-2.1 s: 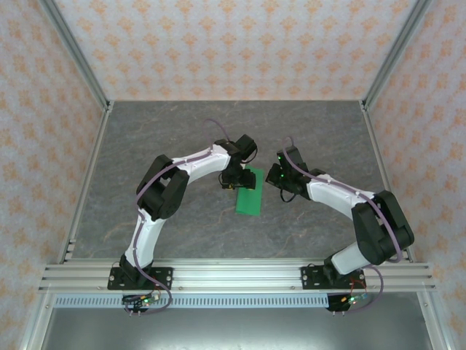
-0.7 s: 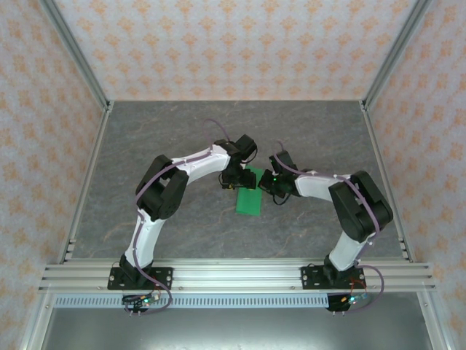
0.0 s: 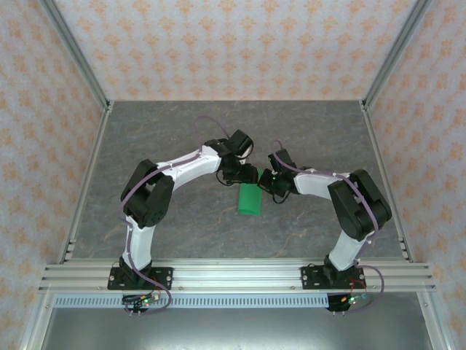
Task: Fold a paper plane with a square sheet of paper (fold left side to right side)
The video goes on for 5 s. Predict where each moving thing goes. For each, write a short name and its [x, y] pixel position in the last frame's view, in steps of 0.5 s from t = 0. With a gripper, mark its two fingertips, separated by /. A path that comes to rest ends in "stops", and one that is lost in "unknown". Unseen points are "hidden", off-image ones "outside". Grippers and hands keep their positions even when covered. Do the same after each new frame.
robot's left gripper: [241, 182]/[254, 182] [252, 183]/[254, 183] [243, 190]/[244, 190] [237, 190]/[239, 190] [237, 183]/[239, 183] [244, 187]/[247, 186] [246, 188]/[248, 188] [246, 188]/[248, 188] [245, 195]/[247, 195] [240, 211]/[242, 211] [237, 217]/[240, 217]
robot's right gripper: [262, 186]/[262, 186] [262, 186]/[262, 186] [262, 186]/[262, 186] [262, 186]/[263, 186] [262, 186]/[263, 186] [262, 186]/[262, 186] [264, 178]/[264, 178] [255, 178]/[256, 178] stops

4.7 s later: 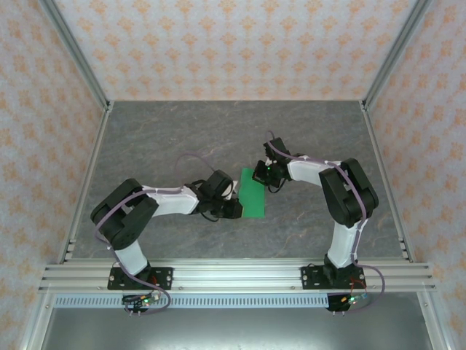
robot's left gripper: [239, 214]/[241, 215] [241, 199]/[244, 199] [246, 195]/[249, 194] [246, 195]/[249, 195] [246, 195]/[249, 195] [246, 195]/[249, 195] [244, 191]/[247, 190] [242, 178]/[245, 178] [240, 169]/[242, 168] [234, 170]/[236, 169] [249, 176]/[252, 176]
robot's right gripper: [256, 180]/[256, 180] [256, 180]/[256, 180] [256, 180]/[256, 180] [257, 164]/[260, 165] [258, 202]/[259, 202] [258, 211]/[259, 211] stops

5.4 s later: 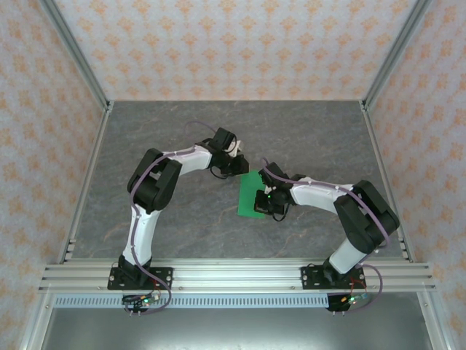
robot's left gripper: [245, 172]/[248, 172] [235, 161]/[238, 160] [227, 167]/[232, 166] [239, 192]/[245, 192] [246, 189]/[251, 189] [244, 193]/[248, 193] [243, 193]/[248, 193] [243, 194]/[247, 194] [243, 193]/[247, 193] [233, 184]/[243, 185] [243, 203]/[257, 211]
robot's right gripper: [259, 211]/[259, 211] [260, 212]/[261, 212] [261, 182]/[275, 186] [266, 183]/[280, 190] [266, 189]/[280, 196] [260, 192]/[273, 200] [259, 196]/[271, 203] [255, 202]/[268, 209] [254, 200]/[266, 208] [250, 192]/[261, 199] [247, 178]/[256, 185]

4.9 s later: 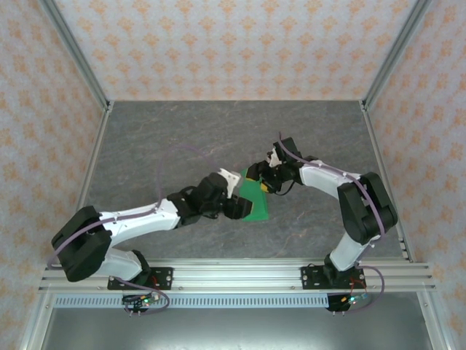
robot's left gripper: [237, 198]/[251, 204] [261, 208]/[275, 220] [255, 206]/[264, 214] [254, 209]/[258, 212] [255, 209]/[257, 211] [256, 209]/[258, 211] [257, 210]/[258, 211] [255, 208]/[256, 208] [252, 208]/[253, 208] [248, 205]/[250, 205] [246, 204]/[247, 204]
robot's right gripper: [247, 179]/[257, 186] [247, 179]/[257, 186] [247, 179]/[257, 187] [248, 179]/[259, 187] [253, 168]/[266, 176] [278, 151]/[294, 160] [285, 197]/[285, 197] [270, 202]/[270, 202] [266, 213]/[266, 213] stops

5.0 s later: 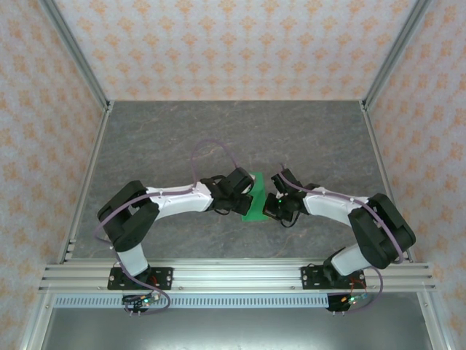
robot's right gripper: [266, 214]/[266, 214] [266, 214]/[266, 214] [266, 214]/[266, 214] [266, 214]/[266, 214] [266, 214]/[266, 214] [266, 214]/[266, 214] [259, 198]/[259, 198] [254, 197]/[254, 197] [254, 199]/[254, 199] stops

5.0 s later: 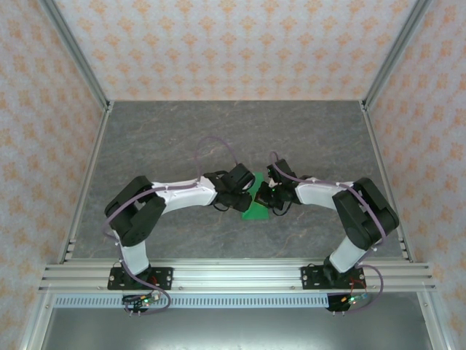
robot's left gripper: [240, 201]/[246, 203] [231, 186]/[244, 191] [245, 206]/[253, 209] [248, 212]/[255, 214] [245, 215]/[252, 217] [244, 217]/[249, 219] [240, 218]/[244, 220] [246, 217]/[250, 218] stops
robot's right gripper: [257, 202]/[257, 202] [257, 201]/[257, 201] [257, 201]/[257, 201] [257, 201]/[257, 201] [257, 201]/[257, 201] [257, 201]/[257, 201] [257, 201]/[257, 201] [257, 201]/[257, 201] [256, 201]/[256, 201] [252, 202]/[252, 202] [249, 210]/[249, 210]

